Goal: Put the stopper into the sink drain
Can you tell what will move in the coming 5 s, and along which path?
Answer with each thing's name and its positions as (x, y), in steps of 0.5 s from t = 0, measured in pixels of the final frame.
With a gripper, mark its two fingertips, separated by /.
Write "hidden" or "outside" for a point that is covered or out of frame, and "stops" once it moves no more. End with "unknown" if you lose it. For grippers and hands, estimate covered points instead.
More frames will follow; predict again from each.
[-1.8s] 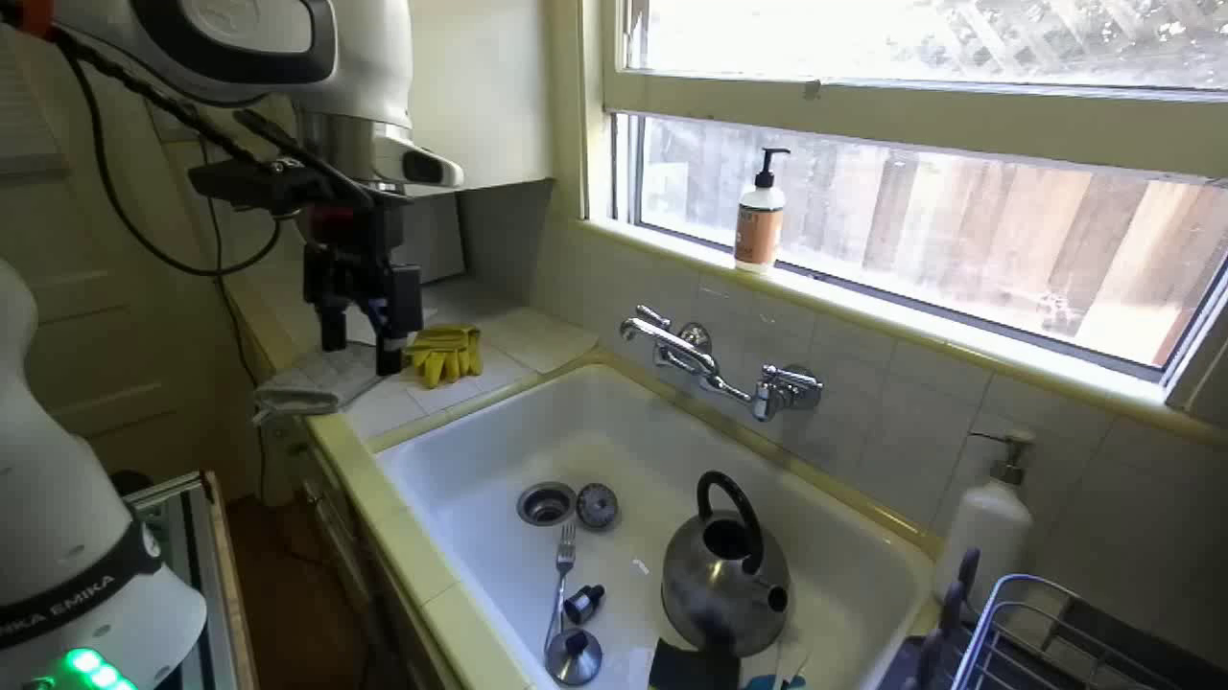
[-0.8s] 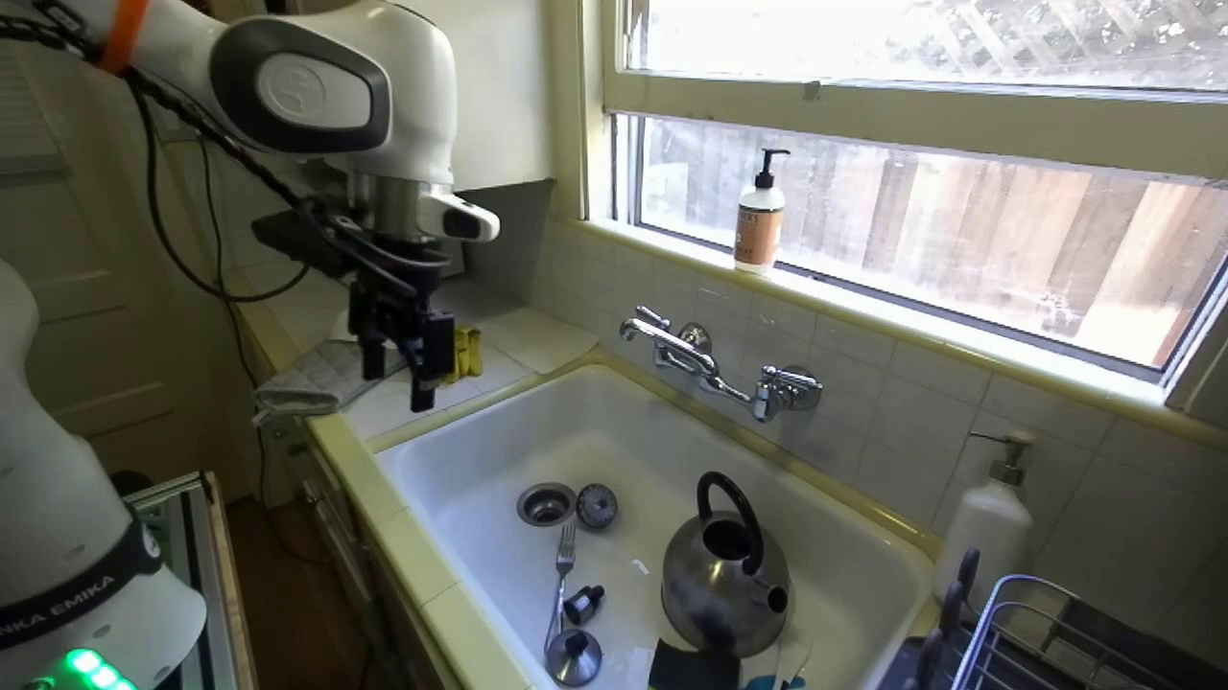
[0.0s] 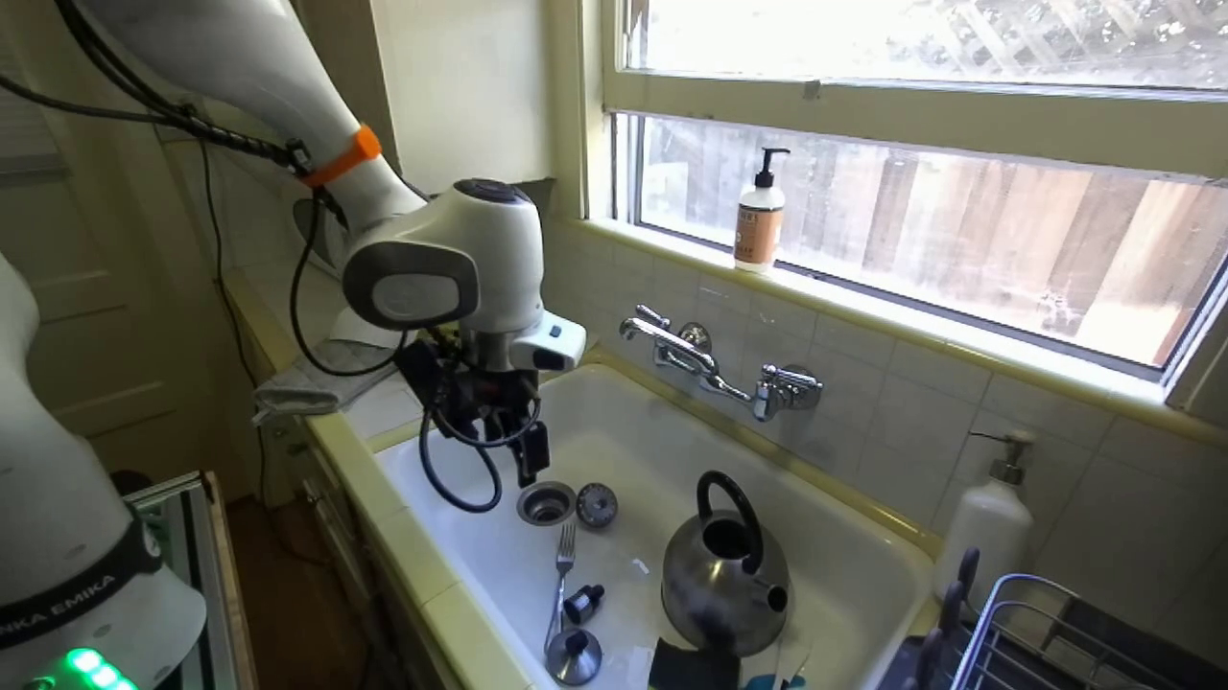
gripper: (526, 483)/(494, 443) (531, 491)/(500, 449) (530, 504)/(504, 462) (570, 512)/(546, 470) (592, 537)/(569, 493) (599, 534)/(583, 505) (607, 528)/(590, 492) (607, 521)/(594, 493) (609, 515)/(597, 488) (603, 515)/(592, 484) (594, 513)/(586, 488)

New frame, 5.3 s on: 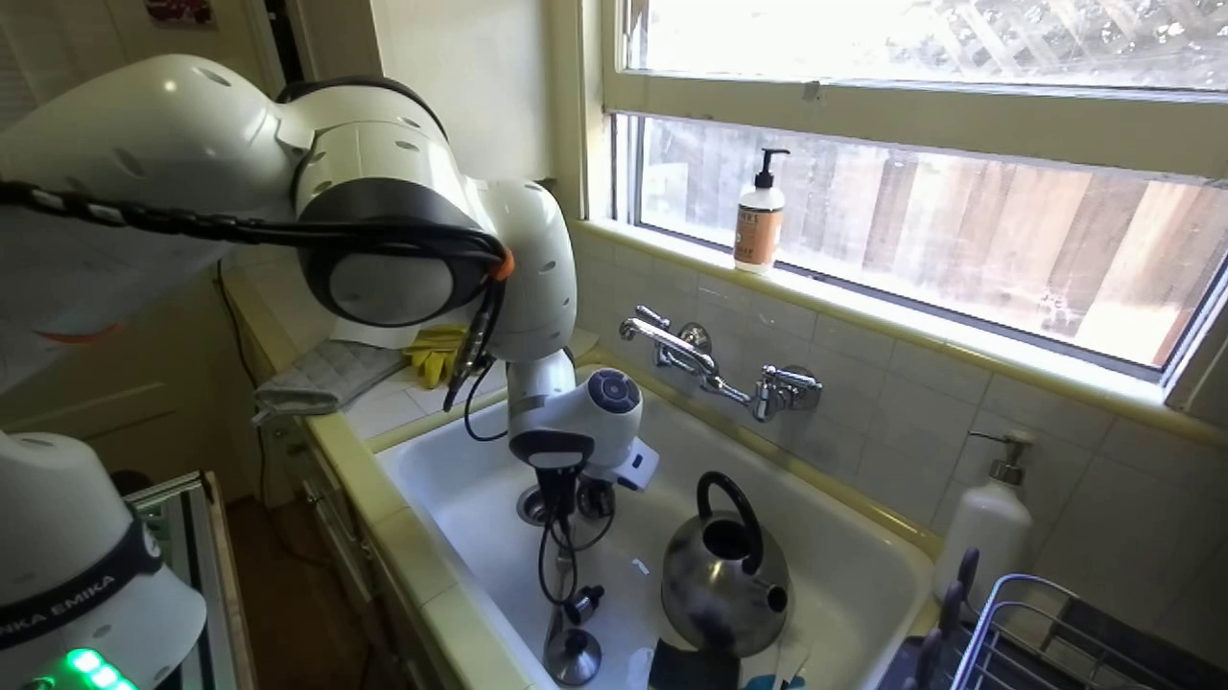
round metal sink stopper: (595, 502) (595, 502) (595, 502) (595, 502) (593, 501) (578, 492) (562, 488) (551, 493) (545, 498) stops
gripper: (594, 511)/(587, 489) (592, 512)/(585, 492) (596, 512)/(591, 495) (599, 507)/(594, 493) (598, 501)/(595, 493) (578, 491)/(575, 484) (550, 487)/(546, 480) (547, 491)/(542, 485) (549, 505)/(543, 498) stops

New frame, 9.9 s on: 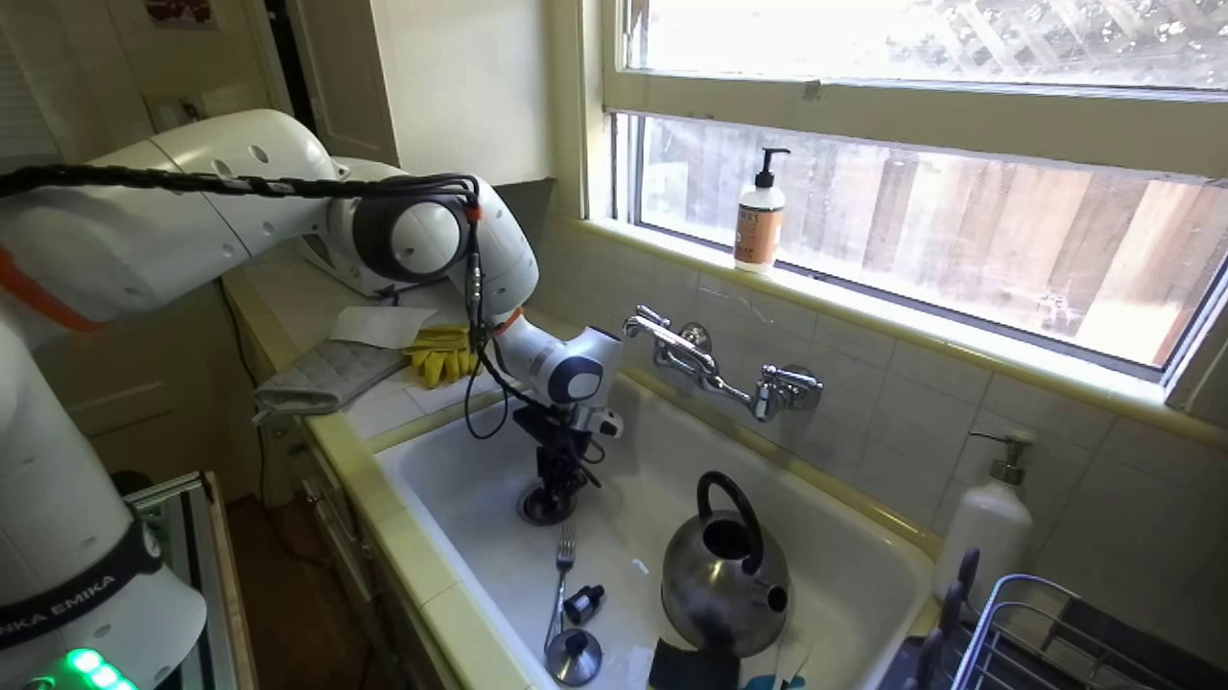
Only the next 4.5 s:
gripper: (551, 509)/(546, 504) (550, 508)/(545, 504) (551, 515)/(543, 507) (557, 516)/(540, 499) (556, 516)/(540, 500) (556, 513)/(542, 498) (556, 506)/(544, 494) (554, 497)/(542, 484) (557, 486)/(533, 460) (548, 482)/(525, 454)

